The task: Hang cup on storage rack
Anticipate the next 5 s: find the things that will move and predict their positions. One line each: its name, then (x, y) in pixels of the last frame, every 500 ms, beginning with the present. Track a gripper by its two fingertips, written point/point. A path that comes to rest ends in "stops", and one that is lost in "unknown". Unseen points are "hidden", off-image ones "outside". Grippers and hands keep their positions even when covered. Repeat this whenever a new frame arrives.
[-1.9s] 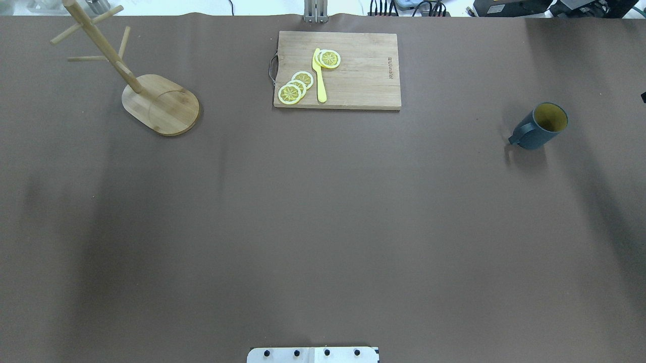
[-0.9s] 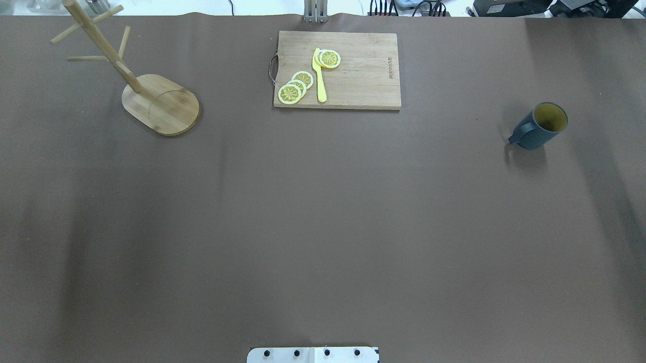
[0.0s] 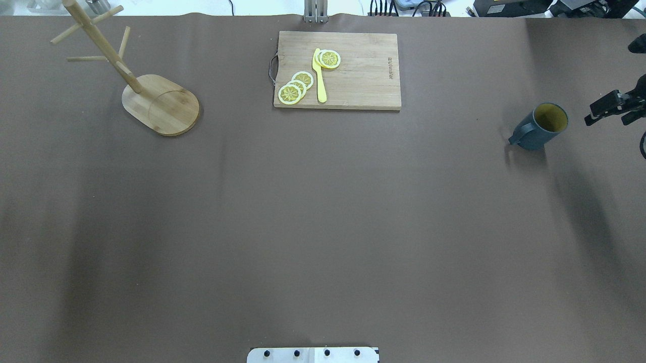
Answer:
blue cup: (539, 126) (539, 126) (536, 126) (504, 121) (398, 149) (321, 176) (294, 190) (291, 193) stops
robot's left gripper: outside outside outside outside outside outside outside outside (103, 116)/(133, 121) (184, 132)/(210, 149) (222, 167)/(237, 196)
robot's right gripper: (592, 122)/(627, 121) (551, 120)/(585, 119) (549, 119)/(567, 119) (528, 117)/(530, 117) (428, 143)/(429, 143) (340, 175)/(342, 175) (310, 187)/(326, 189) (325, 161)/(363, 169) (410, 131)/(446, 140) (506, 121)/(543, 126) (557, 119)/(595, 121)

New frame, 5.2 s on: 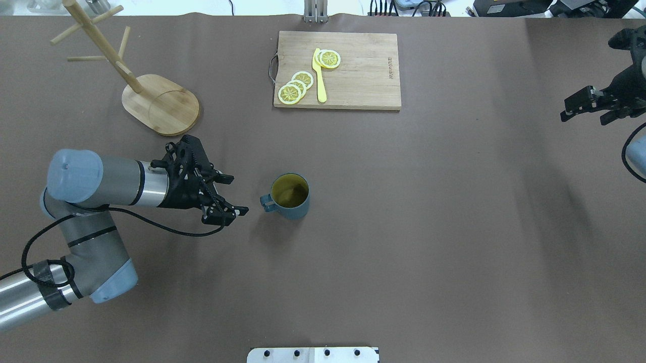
blue cup: (289, 196) (289, 196) (289, 196) (287, 195) (279, 181) (243, 107) (194, 34) (176, 19) (153, 13) (135, 13) (123, 17)
robot's left gripper: (232, 179)/(244, 208) (256, 190)/(267, 219) (262, 197)/(274, 223) (266, 203)/(272, 218) (265, 207)/(269, 213) (239, 136)/(243, 139) (202, 69)/(205, 64) (190, 34)/(189, 24) (161, 10)/outside (146, 10)/(139, 0) (135, 22)/(127, 11)

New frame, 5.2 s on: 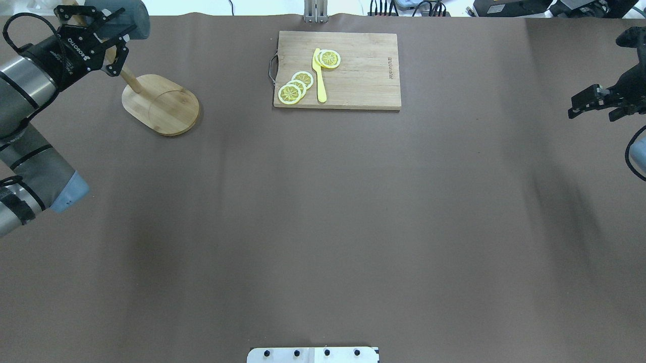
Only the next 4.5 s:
robot's left gripper: (137, 27)/(124, 10) (125, 54)/(95, 11) (67, 94)/(49, 58) outside/(4, 95) outside outside outside outside outside outside
robot's right gripper: (571, 115)/(610, 117) (571, 115)/(609, 117) (571, 115)/(609, 117) (573, 113)/(612, 114) (579, 110)/(619, 111) (617, 113)/outside outside outside outside outside

